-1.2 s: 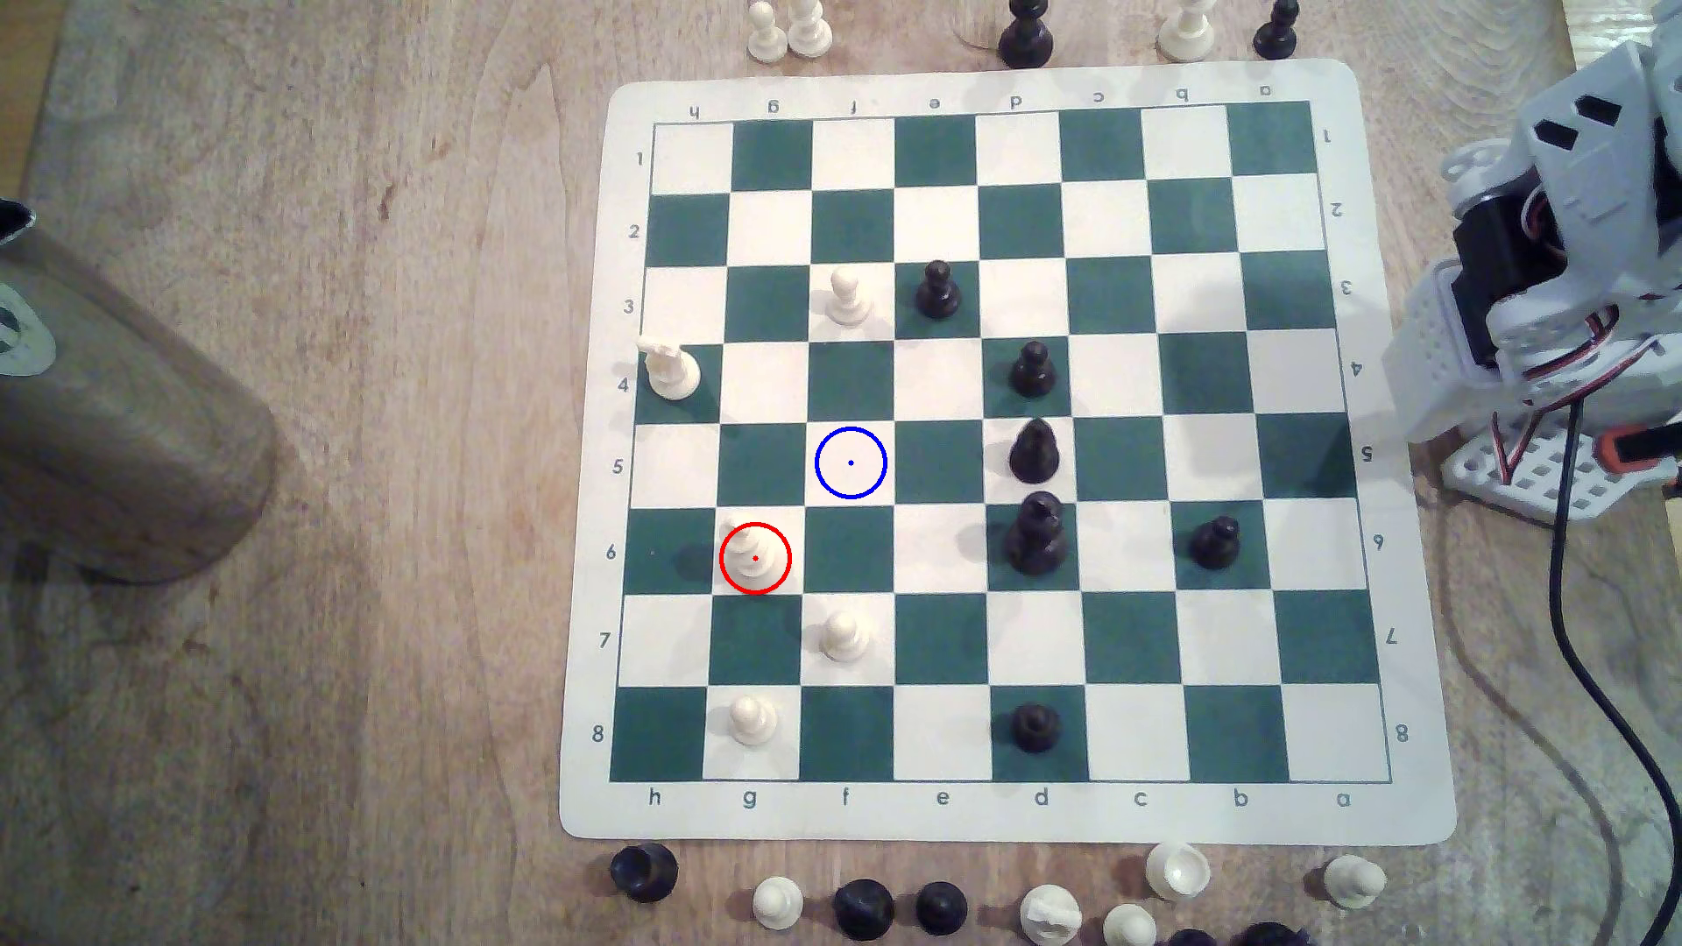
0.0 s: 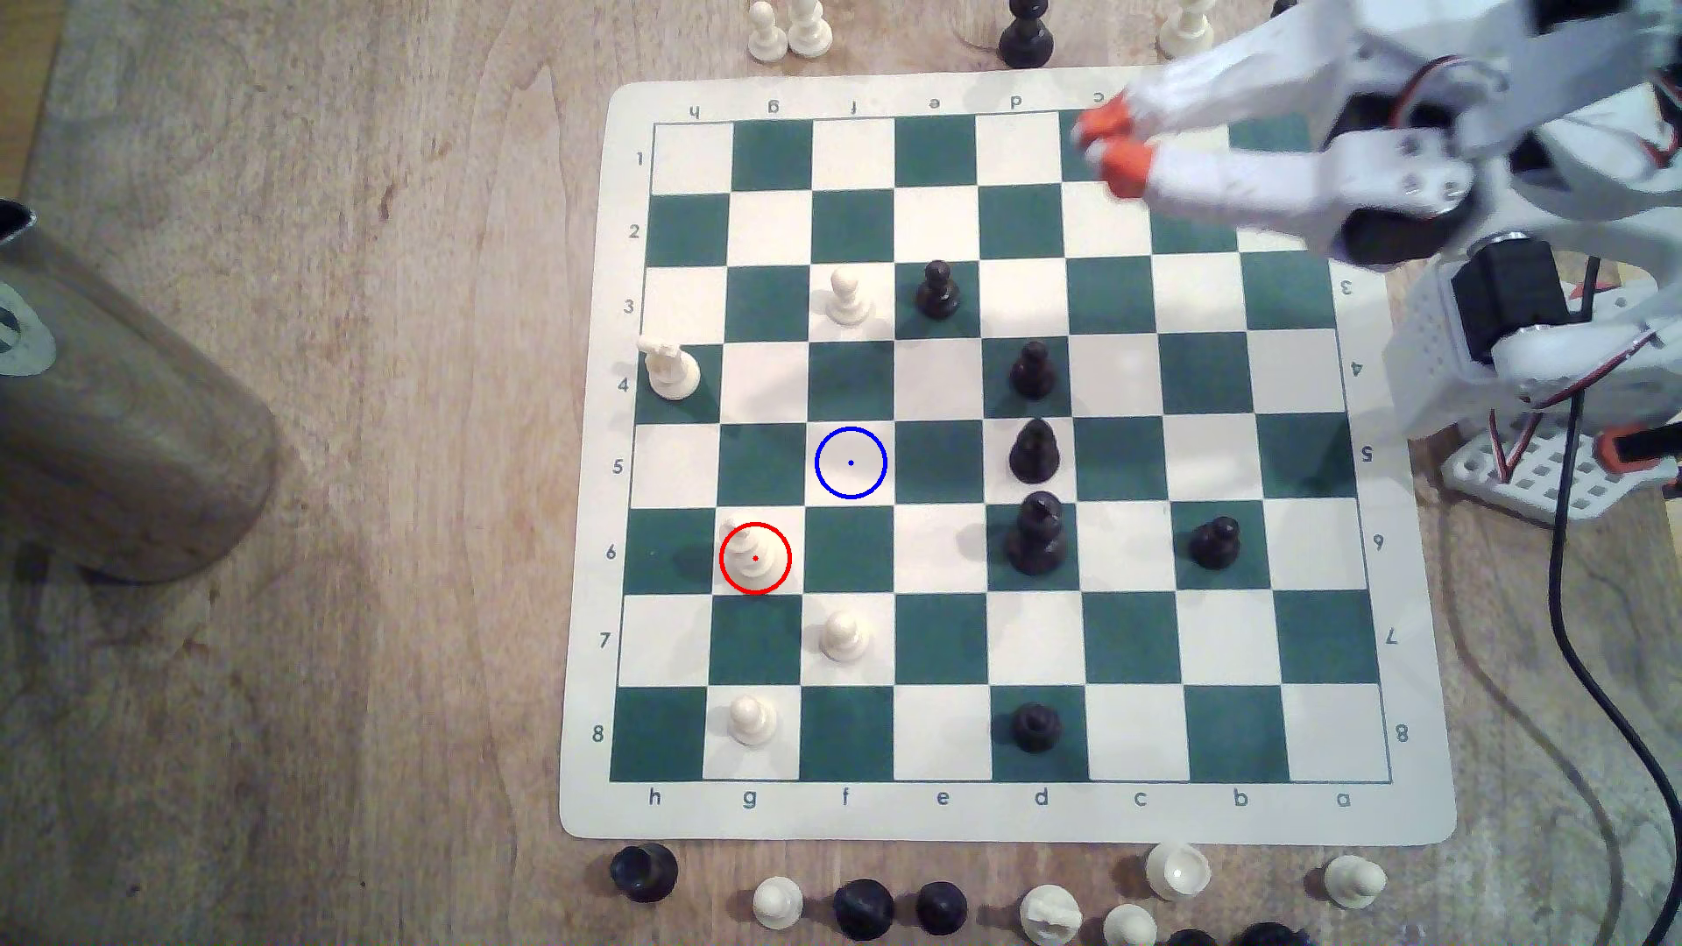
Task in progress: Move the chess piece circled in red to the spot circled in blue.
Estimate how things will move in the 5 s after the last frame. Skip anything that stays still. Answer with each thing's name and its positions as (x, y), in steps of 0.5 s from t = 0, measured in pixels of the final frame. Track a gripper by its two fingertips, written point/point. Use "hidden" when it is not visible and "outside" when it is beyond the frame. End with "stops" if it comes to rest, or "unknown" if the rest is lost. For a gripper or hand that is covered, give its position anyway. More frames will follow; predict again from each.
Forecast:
white chess king: (752, 554) (752, 554) (752, 554) (752, 554) (752, 554) (752, 554) (752, 554) (752, 554) (751, 549) (759, 502) (795, 438)
gripper: (1046, 173)/(1046, 174) (956, 338)/(967, 371) (812, 485)/(830, 541) (749, 459)/(756, 515) (723, 493)/(729, 547) (731, 504)/(736, 548) (737, 519)/(742, 561) (740, 525)/(744, 559) (737, 535)/(740, 557) (737, 476)/(740, 501) (802, 390)/(803, 413)

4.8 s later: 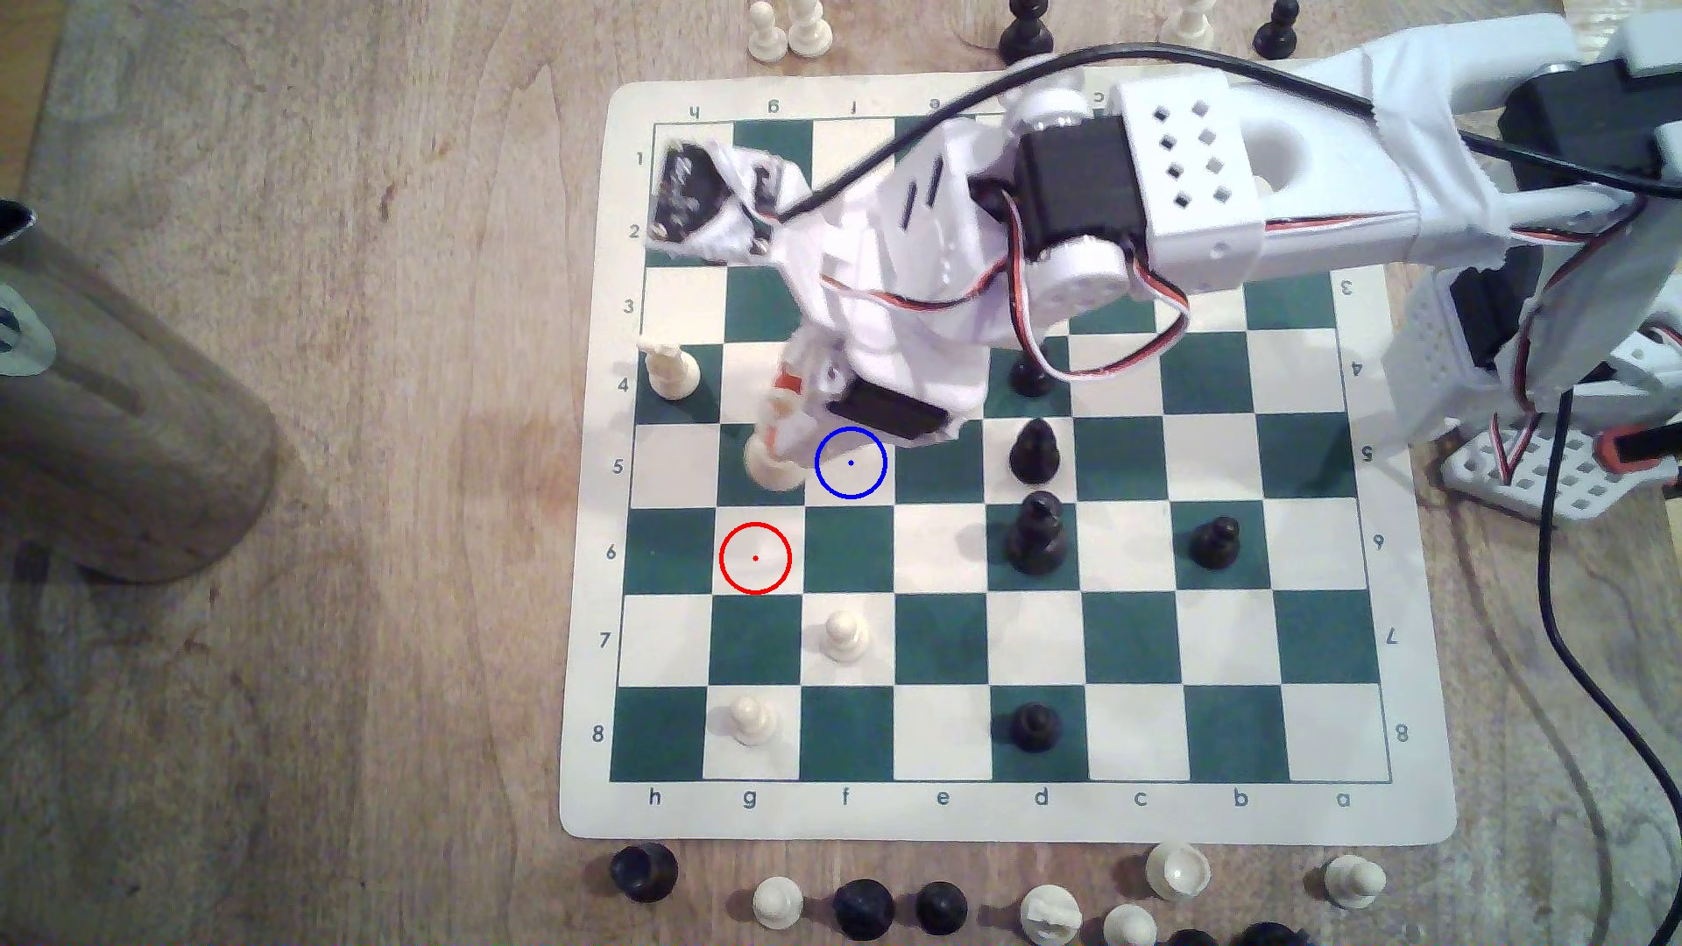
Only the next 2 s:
white chess king: (775, 444) (825, 428) (828, 441) stops
gripper: (779, 411)/(781, 435) (816, 393)/(817, 415) (812, 407)/(812, 429) (833, 415)/(835, 436) (836, 421)/(838, 467)

